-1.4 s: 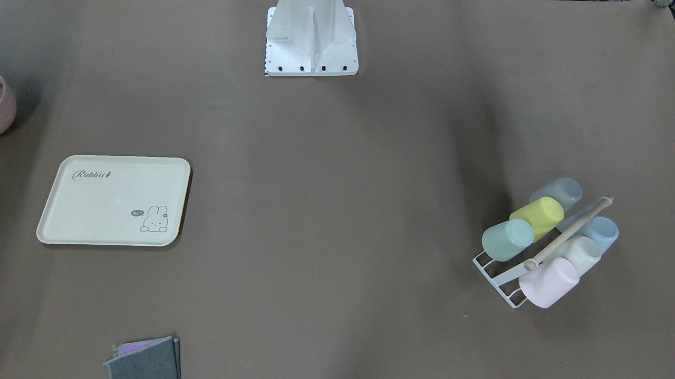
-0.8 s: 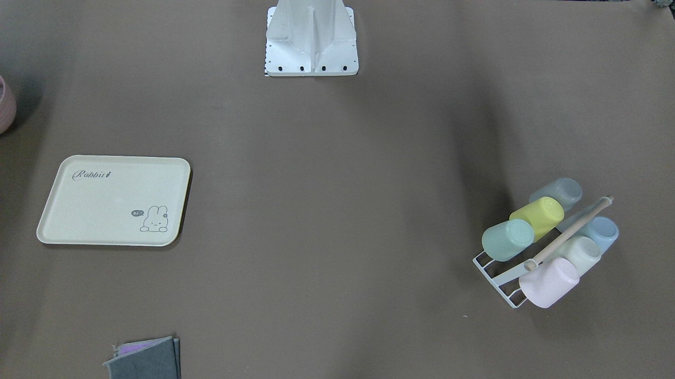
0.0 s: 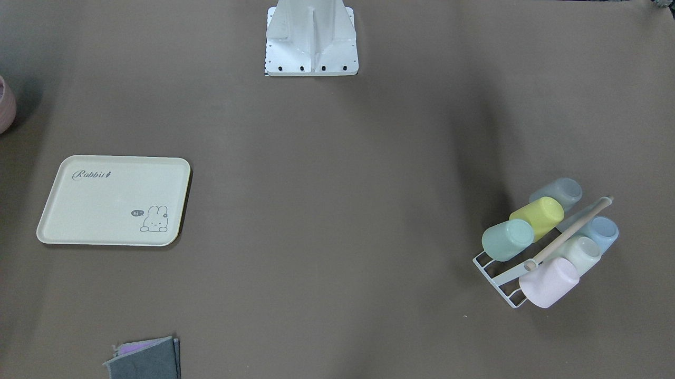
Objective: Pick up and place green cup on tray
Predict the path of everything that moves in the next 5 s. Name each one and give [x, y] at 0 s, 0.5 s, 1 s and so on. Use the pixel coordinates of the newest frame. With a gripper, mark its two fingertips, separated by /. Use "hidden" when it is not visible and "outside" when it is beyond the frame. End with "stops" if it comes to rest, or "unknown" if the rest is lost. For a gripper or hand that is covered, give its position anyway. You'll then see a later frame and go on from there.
cream rabbit tray: [114, 200] [114, 200] [114, 200] [114, 200] [114, 200] [114, 200] [114, 200] [114, 200] [107, 198] [98, 196] [100, 199]
robot's left gripper: outside outside outside outside [649, 123]/[607, 123] [543, 142]/[491, 132] [498, 170]/[456, 152] [492, 189]/[483, 168] [477, 211]/[496, 188] [479, 235]/[502, 212] [474, 233]/[499, 211]
robot's right gripper: outside outside outside outside outside outside [30, 194]/outside [61, 205]/[29, 210] [69, 200]/[47, 204] [63, 196]/[46, 198] [63, 195]/[45, 197]

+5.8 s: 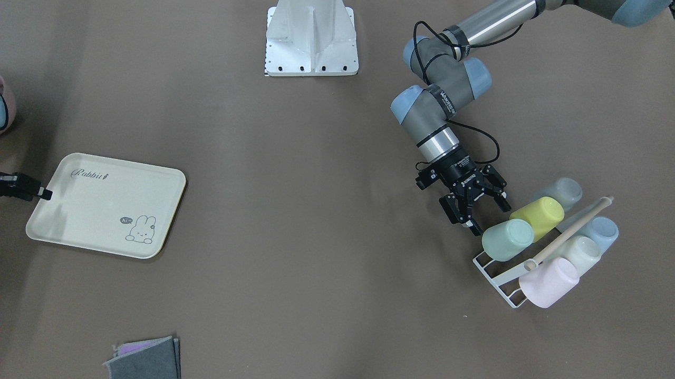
green cup: [507, 240] [507, 240] [507, 240] [508, 241] [509, 243] [510, 245] [520, 243] [531, 241] [537, 222] [510, 217] [442, 216]
cream rabbit tray: [107, 205] [109, 203] [111, 200] [129, 199] [163, 198] [196, 197] [247, 190] [297, 184] [311, 193] stops
robot's left gripper: [481, 234]/[507, 212] [484, 240]/[512, 218] [486, 244]/[515, 221] [490, 249]/[519, 225] [490, 254]/[519, 231] [498, 257]/[521, 239] [517, 262]/[539, 244] [519, 256]/[542, 238] [523, 233]/[549, 216] [511, 216]/[532, 208] [438, 224]/[435, 220]
robot's right gripper: [52, 194]/[34, 196] [55, 195]/[38, 195] [57, 195]/[49, 196] [54, 195]/[52, 195] [75, 195]/[73, 195] [134, 196]/[132, 197] [212, 183]/[210, 184] [236, 184]/[234, 185] [247, 193]/[243, 194] [245, 192]/[215, 198] [139, 216]/[100, 223]

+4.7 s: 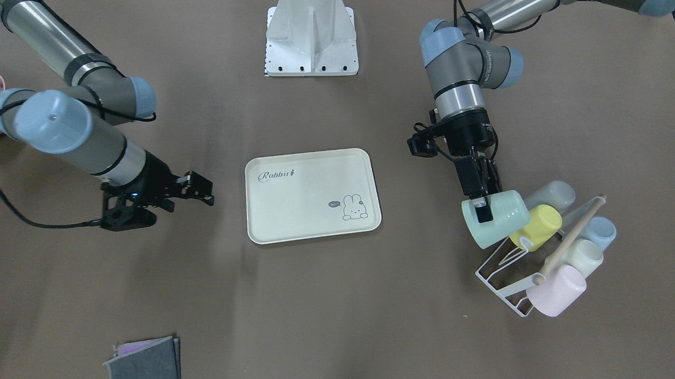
green cup: [495, 218] [408, 214] [350, 203] [324, 190] [312, 186] [306, 187] [302, 189] [298, 192] [299, 193] stops
robot's left gripper: [487, 221]/[498, 218] [405, 222]/[395, 213] [354, 214]/[336, 195] [326, 199]/[308, 177] [322, 196]/[305, 174] [302, 201]/[286, 178] [294, 200]/[279, 178] [299, 201]/[284, 179] [309, 204]/[295, 183] stops
robot's right gripper: [211, 201]/[175, 207] [91, 221]/[49, 229] outside outside outside stops

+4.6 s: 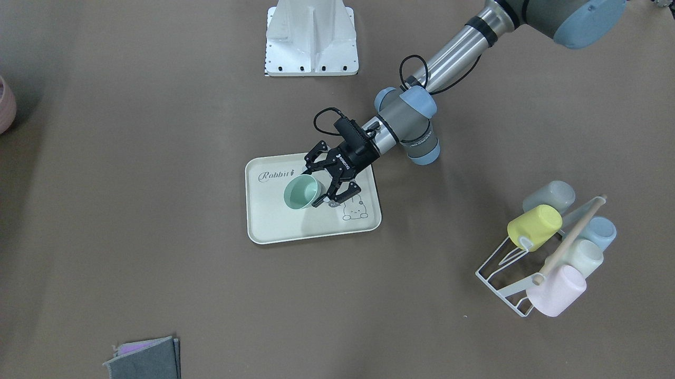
robot's left gripper: [311, 204]/[297, 182] [310, 204]/[295, 182] [311, 205]/[295, 184] [316, 207]/[295, 178] [316, 207]/[295, 178] [297, 198]/[274, 167] [288, 239]/[253, 206] [359, 288]/[307, 262] [513, 294]/[447, 281] [669, 268]/[605, 259] outside

